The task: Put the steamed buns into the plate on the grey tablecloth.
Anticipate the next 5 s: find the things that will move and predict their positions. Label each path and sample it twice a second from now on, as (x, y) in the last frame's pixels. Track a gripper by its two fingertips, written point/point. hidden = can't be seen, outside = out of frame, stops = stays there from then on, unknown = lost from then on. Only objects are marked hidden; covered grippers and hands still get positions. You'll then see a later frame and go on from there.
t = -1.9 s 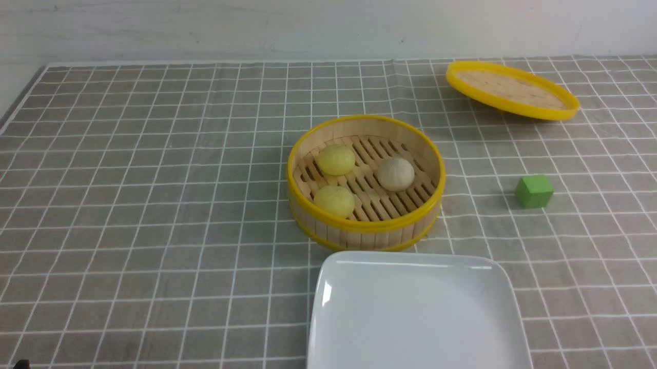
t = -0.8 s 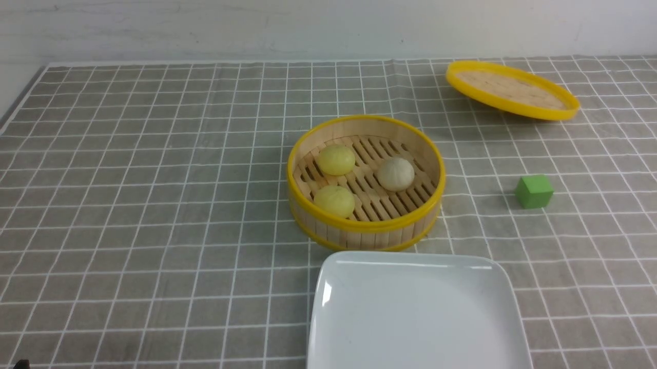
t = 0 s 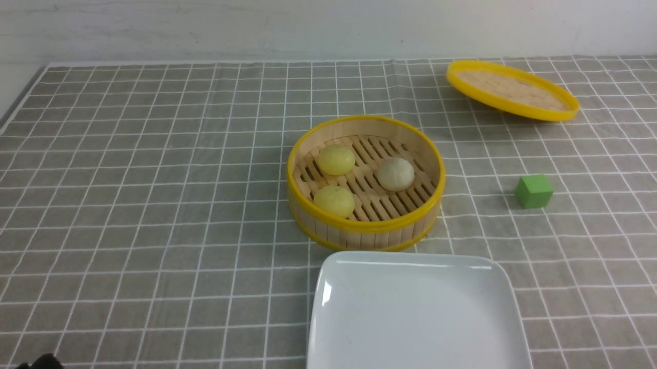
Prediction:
white steamed bun: (395, 173) (395, 173) (395, 173) (395, 173) (395, 174) (414, 156) (436, 215) (456, 330) (469, 327) stops
robot's left gripper: outside/(49, 368) outside/(86, 351) outside (116, 368)/(117, 368) outside outside (104, 362)/(113, 358) (104, 329)/(115, 325) (109, 254)/(132, 245) (247, 205)/(268, 199) (336, 167)/(366, 169)
robot's right gripper: outside outside outside (425, 178)/(443, 177) (396, 164)/(417, 158) (403, 161)/(405, 161) (462, 223)/(465, 222) (446, 317)/(468, 311) (516, 230)/(522, 227) outside outside

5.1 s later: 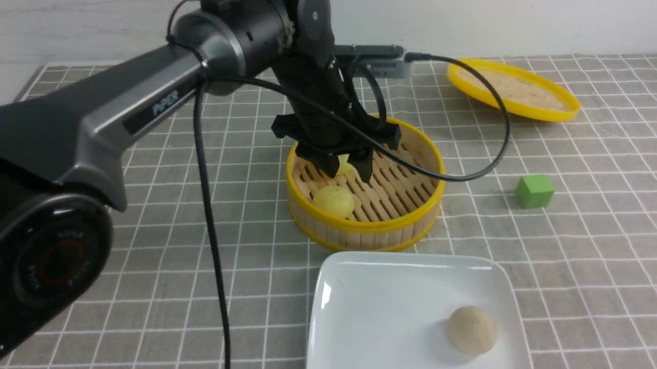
yellow steamed bun: (334, 202) (333, 203) (327, 217) (340, 276) (366, 323) stops
yellow steamed bun: (336, 159) hidden hidden (336, 159) hidden (336, 159) (337, 152) (338, 144) (355, 129) (349, 364) hidden
robot's left gripper: (337, 172)/(368, 176) (328, 192)/(351, 196) (330, 133)/(331, 134) (339, 262)/(343, 263) (362, 294)/(394, 303) (340, 123)/(375, 124) (329, 151)/(359, 154) (338, 136)/(340, 136) (364, 143)/(366, 144) (353, 348)/(355, 349) (352, 360)/(367, 364)

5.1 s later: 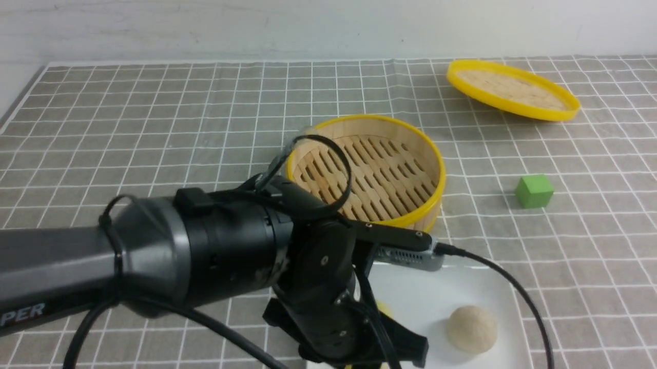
robot's left gripper: (348, 360)/(372, 368) (349, 295)/(389, 308) (353, 294)/(376, 302) (362, 291)/(362, 291) (361, 290)/(361, 290) (321, 240)/(321, 240) (166, 175)/(167, 176) outside/(0, 238) (6, 294)/(8, 294) (71, 249)/(74, 249) (102, 286)/(106, 286)

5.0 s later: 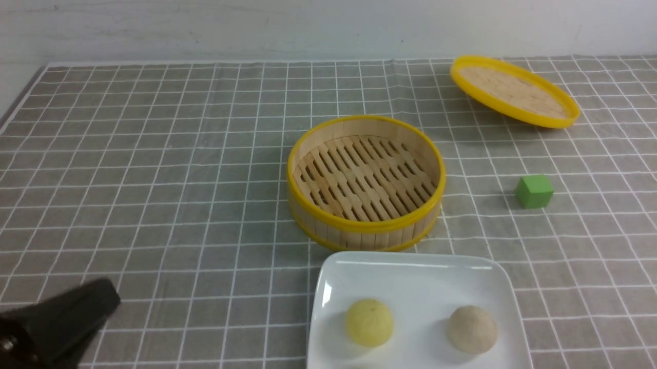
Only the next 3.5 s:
robot's left gripper: (102, 286)/(106, 286) (125, 328)/(130, 330) (23, 365)/(31, 364) outside outside outside stops

